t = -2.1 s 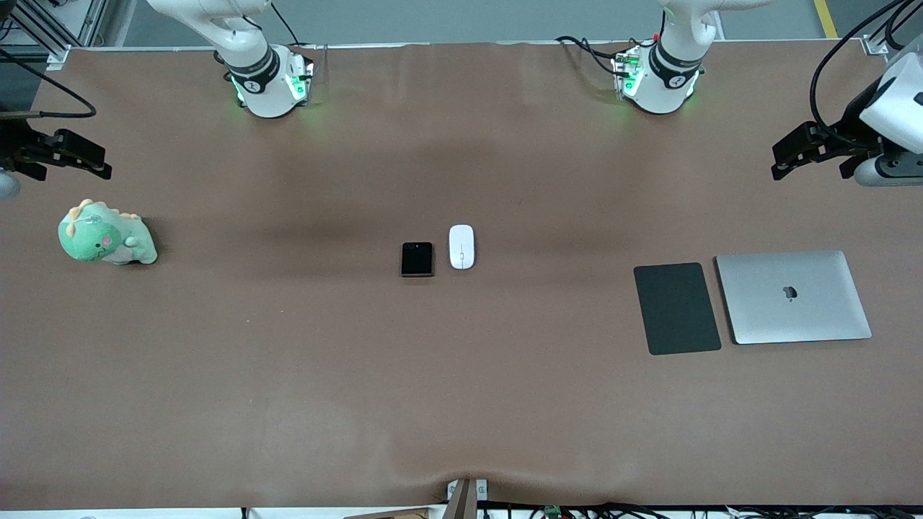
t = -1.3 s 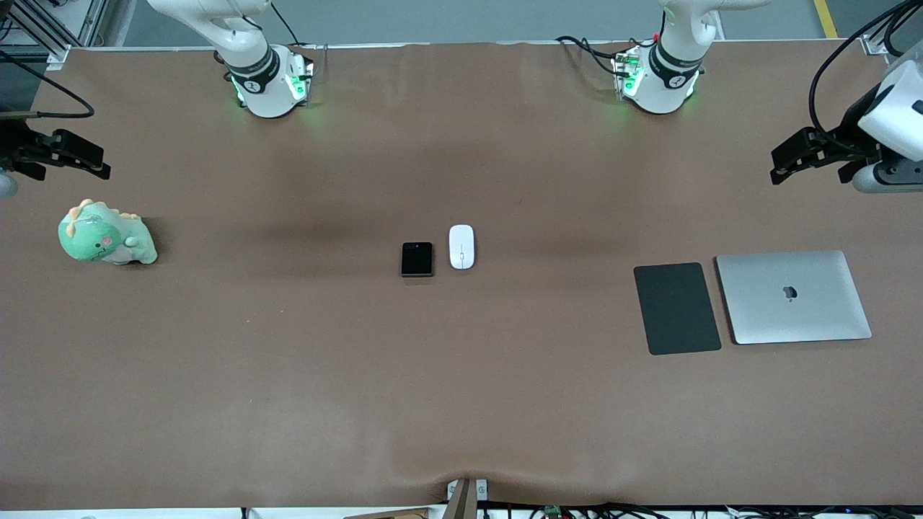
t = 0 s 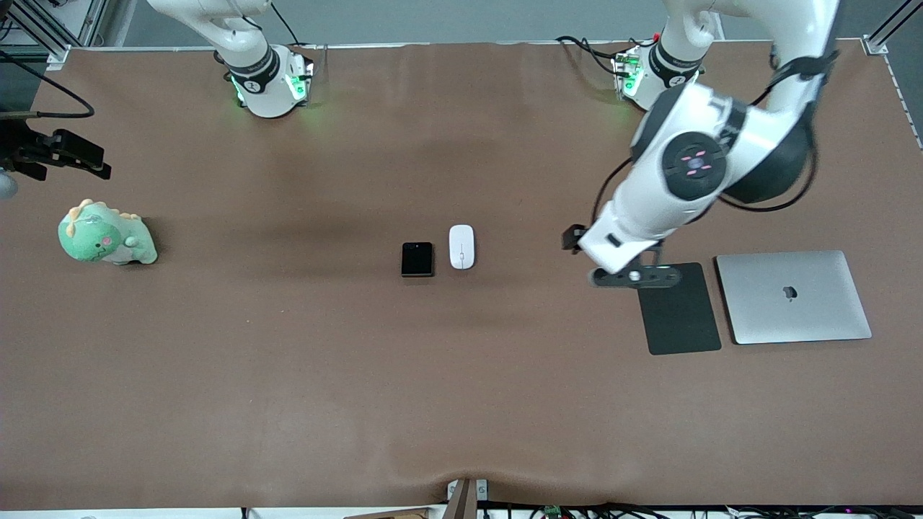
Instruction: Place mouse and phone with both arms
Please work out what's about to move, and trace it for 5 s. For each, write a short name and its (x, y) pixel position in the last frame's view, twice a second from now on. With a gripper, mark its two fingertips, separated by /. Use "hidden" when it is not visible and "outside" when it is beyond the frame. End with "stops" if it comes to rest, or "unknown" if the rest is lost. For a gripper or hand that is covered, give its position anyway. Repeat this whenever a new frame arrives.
white computer mouse: (461, 247) (461, 247) (461, 247) hidden hidden hidden hidden hidden hidden (654, 320) (663, 318)
robot's left gripper: (574, 250)/(622, 250) (502, 253)/(545, 251) (468, 252)/(507, 248) (449, 251)/(485, 247) (445, 250)/(478, 246) (450, 250)/(474, 248) (463, 265)/(486, 261) (507, 292)/(532, 287) (583, 321)/(609, 318) (642, 327)/(668, 325) (657, 322)/(683, 321)
robot's right gripper: (49, 175)/(108, 174) (49, 180)/(106, 178) (66, 197)/(121, 195) (76, 202)/(130, 200) (111, 219)/(161, 215) (147, 236)/(193, 231) (204, 245)/(248, 242) (258, 243)/(303, 243) (324, 241)/(366, 243) (367, 247)/(407, 250) (390, 251)/(428, 254)

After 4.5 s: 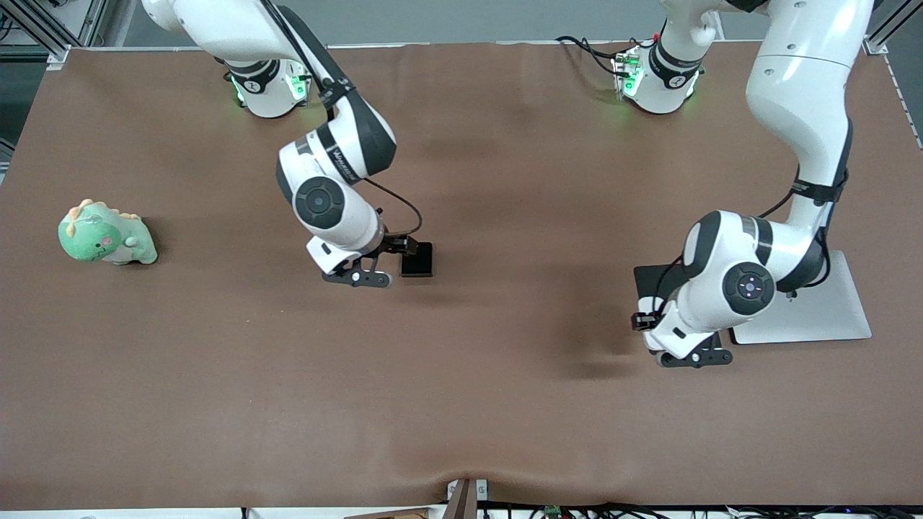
white computer mouse: (653, 320) (662, 318) (671, 316) (680, 314) stops
small black phone: (417, 259) (417, 259) (417, 259) (417, 259) (417, 259) (417, 259) (388, 268) (335, 264) (288, 250) (249, 244) (237, 244)
robot's left gripper: (638, 327)/(664, 325) (656, 322)/(682, 322) (670, 321)/(695, 321) (668, 319)/(693, 319) (667, 316)/(692, 317) (661, 317)/(699, 318) (686, 331)/(729, 332) (744, 317)/(798, 316) (773, 265)/(833, 261) (786, 222)/(850, 218) (790, 200)/(855, 194)
robot's right gripper: (365, 247)/(405, 250) (390, 250)/(428, 254) (393, 259)/(430, 263) (401, 257)/(437, 260) (403, 256)/(438, 258) (404, 259)/(433, 259) (377, 262)/(408, 264) (319, 258)/(351, 259) (275, 245)/(307, 246) (234, 239)/(264, 241) (212, 241)/(241, 243)

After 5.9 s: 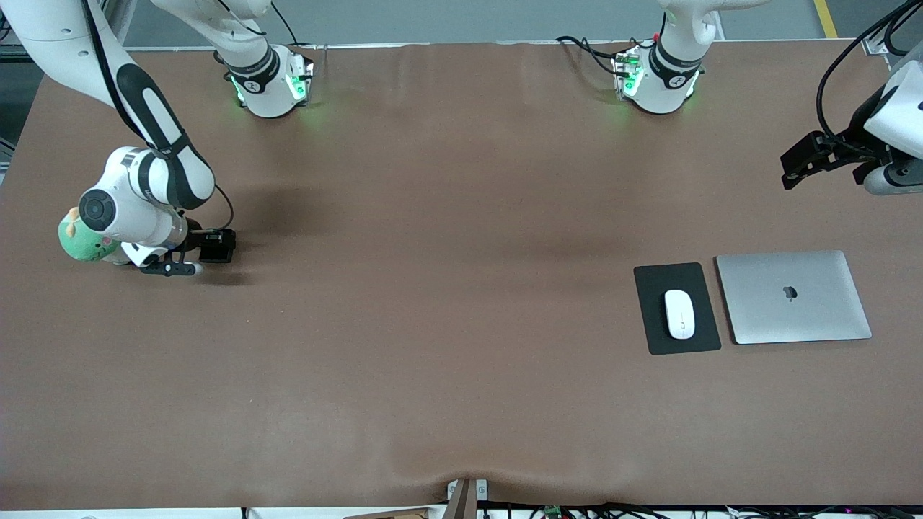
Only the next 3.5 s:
robot's left gripper: (787, 185)/(853, 179) (769, 185)/(830, 182) (766, 185)/(827, 183) (767, 184)/(829, 181) stops
robot's right gripper: (204, 243)/(231, 244) (195, 246)/(228, 247) (175, 263)/(212, 262) (144, 287)/(187, 284) (100, 286)/(152, 279) (67, 246)/(125, 237) (56, 180)/(118, 169) (58, 168)/(118, 159)

